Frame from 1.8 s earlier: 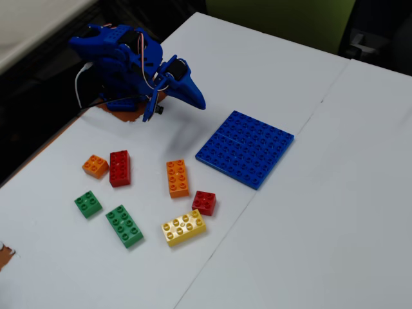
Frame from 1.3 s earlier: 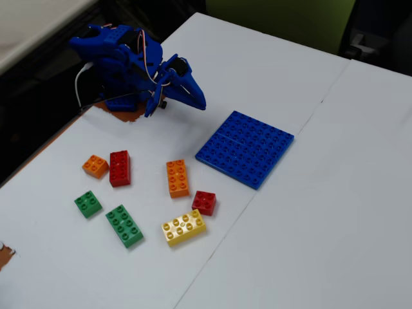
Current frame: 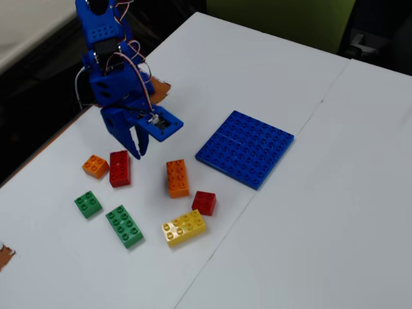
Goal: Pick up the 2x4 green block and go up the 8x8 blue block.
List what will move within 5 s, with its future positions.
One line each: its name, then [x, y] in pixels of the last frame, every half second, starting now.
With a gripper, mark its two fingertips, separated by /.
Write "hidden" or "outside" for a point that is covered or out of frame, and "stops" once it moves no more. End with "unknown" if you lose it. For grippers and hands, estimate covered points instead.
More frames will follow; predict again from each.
green 2x4 block: [124, 227] [124, 227] [124, 227] [124, 227] [122, 230] [115, 242] [117, 232] [117, 232] [117, 232] [119, 205] [154, 130]
blue robot gripper: [139, 159]/[143, 155] [115, 196]/[133, 186] [102, 225]/[129, 207] [105, 229]/[132, 212] [108, 233]/[132, 217] [108, 236]/[128, 220] [102, 223]/[143, 186] [96, 236]/[135, 199] [102, 239]/[130, 218] [110, 215]/[129, 204] [145, 142]/[164, 128]

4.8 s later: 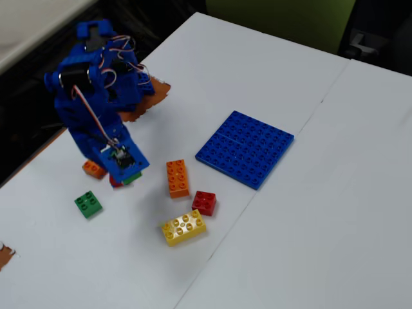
green 2x4 block: [122, 165] [205, 94] [216, 99] [227, 105] [237, 108] stops
blue robot gripper: [113, 176]/[131, 164] [198, 106]/[215, 90] [210, 111]/[226, 95] [222, 116]/[237, 100] [233, 120]/[246, 103] [236, 118]/[249, 101] stops

